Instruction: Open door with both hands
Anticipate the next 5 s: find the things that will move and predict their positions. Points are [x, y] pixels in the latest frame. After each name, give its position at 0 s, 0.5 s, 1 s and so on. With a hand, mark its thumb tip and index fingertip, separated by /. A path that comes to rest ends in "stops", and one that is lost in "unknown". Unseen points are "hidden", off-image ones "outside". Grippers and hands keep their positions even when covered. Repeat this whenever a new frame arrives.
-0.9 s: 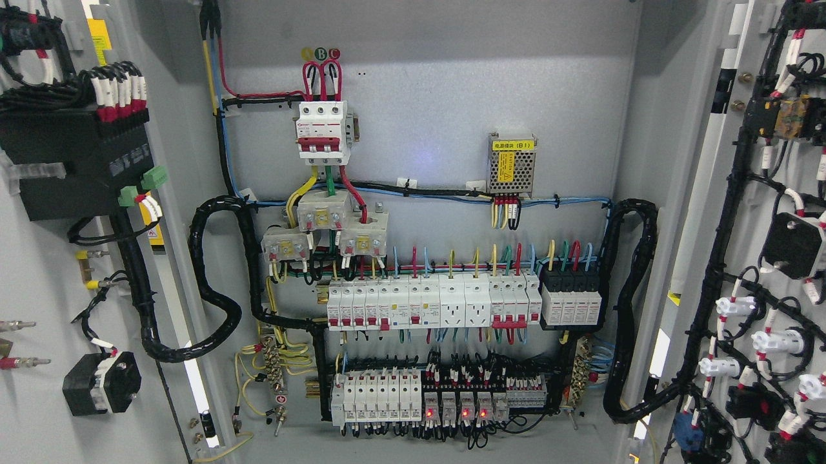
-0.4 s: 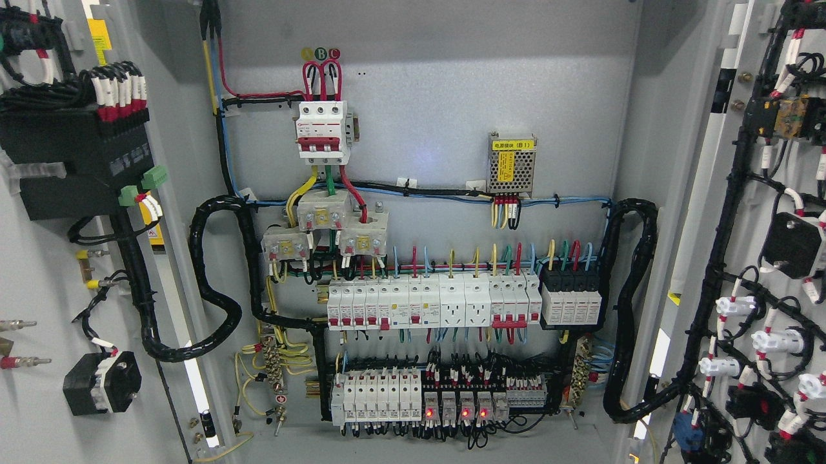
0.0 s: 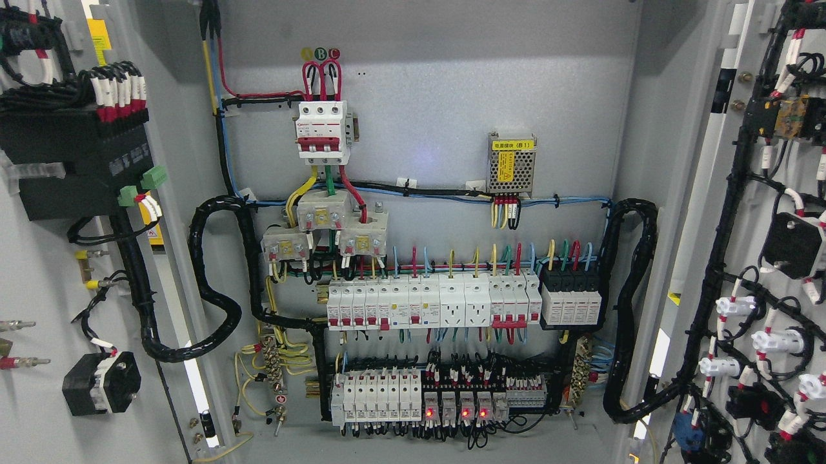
grey cabinet door with black meter: [80, 251] [80, 251] [80, 251] [79, 252] [76, 253] [72, 256] [68, 258] [65, 259] [62, 260] stops
right robot hand: outside outside outside [729, 455]/[719, 419] [734, 455]/[698, 392] [754, 457]/[753, 430] [774, 456]/[784, 437] outside outside outside outside

